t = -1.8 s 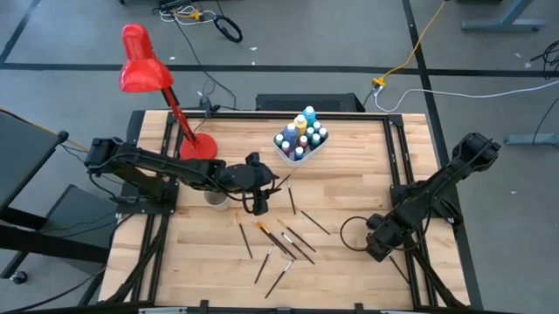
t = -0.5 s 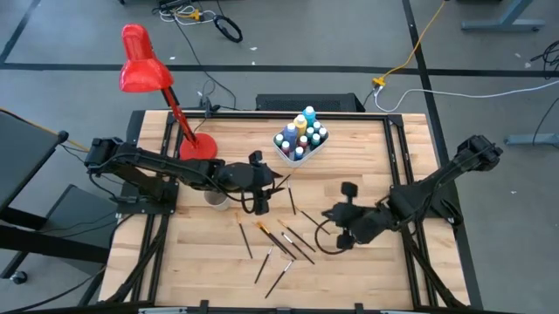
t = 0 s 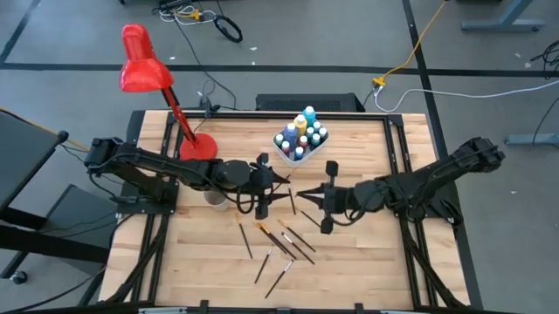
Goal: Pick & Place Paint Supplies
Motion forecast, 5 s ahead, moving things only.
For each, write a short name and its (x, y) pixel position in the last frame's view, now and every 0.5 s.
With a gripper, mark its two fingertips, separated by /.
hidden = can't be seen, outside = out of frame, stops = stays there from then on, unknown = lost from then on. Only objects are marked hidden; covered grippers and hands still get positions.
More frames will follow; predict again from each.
robot's left gripper: (290, 182)/(290, 194) (294, 178)/(294, 191) (293, 178)/(293, 179) (280, 173)/(280, 174) (232, 169)/(233, 170) (226, 177)/(228, 179) (229, 182)/(232, 185) (242, 180)/(244, 183) stops
robot's right gripper: (298, 193)/(298, 193) (291, 181)/(291, 181) (290, 180)/(290, 179) (294, 188)/(295, 179) (296, 194)/(297, 184) (297, 195)/(297, 185) (292, 201)/(293, 191) (297, 204)/(299, 192) (295, 211)/(298, 200) (296, 210)/(299, 200) (297, 206)/(297, 204)

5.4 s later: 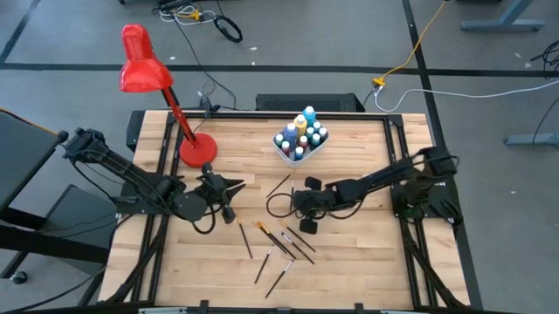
robot's left gripper: (244, 181)/(245, 184) (249, 181)/(250, 184) (280, 187)/(282, 196) (290, 180)/(289, 195) (293, 173)/(293, 188) (294, 176)/(294, 182) (293, 177)/(293, 177) (262, 170)/(263, 171) (237, 175)/(238, 176) (230, 184)/(231, 186) (228, 186)/(230, 189)
robot's right gripper: (296, 208)/(296, 208) (295, 204)/(295, 204) (296, 200)/(296, 200) (291, 185)/(291, 185) (284, 178)/(284, 178) (284, 178)/(284, 178) (284, 182)/(285, 177) (291, 191)/(291, 182) (292, 192)/(293, 183) (292, 192)/(293, 184) (296, 198)/(296, 190)

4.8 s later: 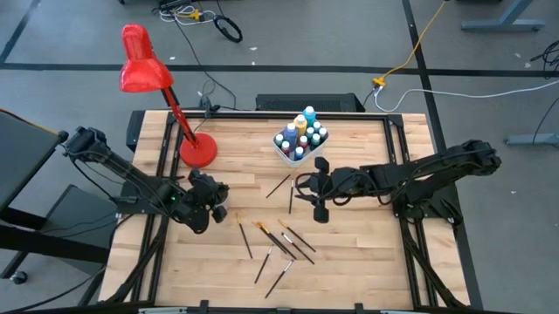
thin orange-tipped paintbrush: (280, 183) (280, 183) (280, 183) (280, 183) (280, 183) (280, 183) (282, 187) (286, 193) stops
black paintbrush with silver ferrule: (291, 196) (291, 196) (291, 196) (291, 196) (291, 196) (291, 196) (294, 214) (304, 230) (309, 233) stops
robot's left gripper: (228, 187)/(229, 188) (229, 185)/(232, 189) (249, 175)/(251, 180) (280, 180)/(283, 187) (282, 174)/(285, 181) (279, 179)/(282, 186) (282, 187)/(282, 188) (289, 196)/(289, 196) stops
robot's right gripper: (295, 196)/(295, 188) (298, 201)/(299, 192) (297, 197)/(297, 188) (296, 196)/(297, 188) (297, 196)/(297, 188) (297, 196)/(297, 188) (301, 199)/(302, 191) (312, 198)/(314, 186) (310, 199)/(311, 189) (305, 199)/(305, 190) (307, 197)/(307, 193)

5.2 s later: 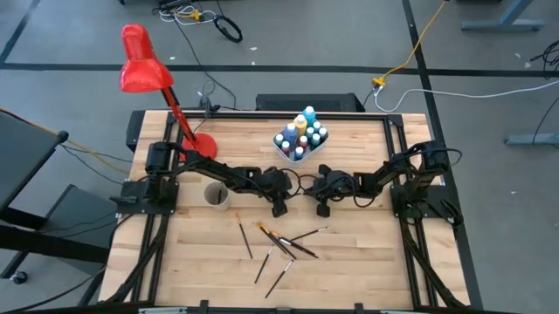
thin orange-tipped paintbrush: (287, 194) (292, 196) (296, 196) hidden hidden hidden hidden (229, 173) hidden hidden hidden
robot's left gripper: (288, 195)/(288, 196) (290, 193)/(291, 196) (304, 193)/(304, 200) (299, 190)/(300, 196) (302, 195)/(302, 197) (302, 196)/(302, 197) (284, 183)/(284, 184) (252, 169)/(253, 169) (232, 168)/(233, 169) (231, 171)/(233, 172) (239, 172)/(240, 174)
robot's right gripper: (307, 196)/(307, 195) (307, 198)/(307, 198) (307, 193)/(306, 193) (307, 193)/(307, 193) (307, 194)/(307, 194) (307, 194)/(307, 193) (300, 192)/(301, 184) (297, 197)/(298, 187) (295, 199)/(296, 189) (294, 199)/(295, 189) (302, 225)/(300, 215)

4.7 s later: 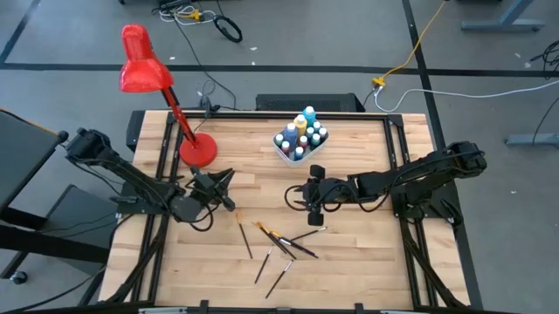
black paintbrush with silver ferrule: (309, 233) (309, 233) (309, 233) (307, 232) (305, 229) (297, 222) (289, 215) (287, 213) (285, 211) (283, 207) hidden
robot's left gripper: (233, 169)/(235, 171) (240, 173)/(241, 175) (239, 173)/(241, 175) (239, 173)/(241, 175) (239, 173)/(241, 175) (254, 188)/(255, 192) (283, 184)/(284, 195) (298, 202)/(298, 212) (297, 202)/(298, 211) (297, 204)/(297, 205) (288, 202)/(289, 204)
robot's right gripper: (294, 202)/(295, 192) (313, 234)/(311, 224) (324, 233)/(322, 224) (325, 231)/(324, 225) (323, 227)/(323, 226) (312, 219)/(312, 219) (304, 208)/(304, 208) (303, 205)/(303, 205) (300, 204)/(300, 204) stops

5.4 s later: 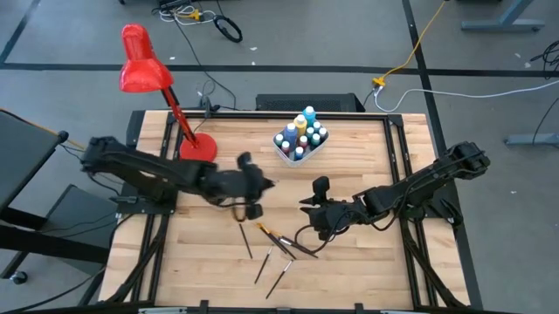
robot's left gripper: (274, 183)/(275, 184) (234, 160)/(235, 161) (234, 171)/(236, 174) (237, 169)/(240, 173) (244, 172)/(248, 177) (245, 172)/(248, 177) (247, 176)/(250, 181) (249, 181)/(251, 187) (249, 181)/(251, 187) (249, 182)/(252, 187) (275, 198)/(276, 204)
robot's right gripper: (301, 208)/(300, 202) (301, 208)/(300, 202) (300, 213)/(299, 206) (300, 216)/(298, 209) (298, 235)/(296, 225) (283, 236)/(282, 226) (274, 235)/(274, 225) (276, 230)/(277, 224) (280, 226)/(280, 226) (284, 207)/(284, 207) (292, 201)/(292, 201)

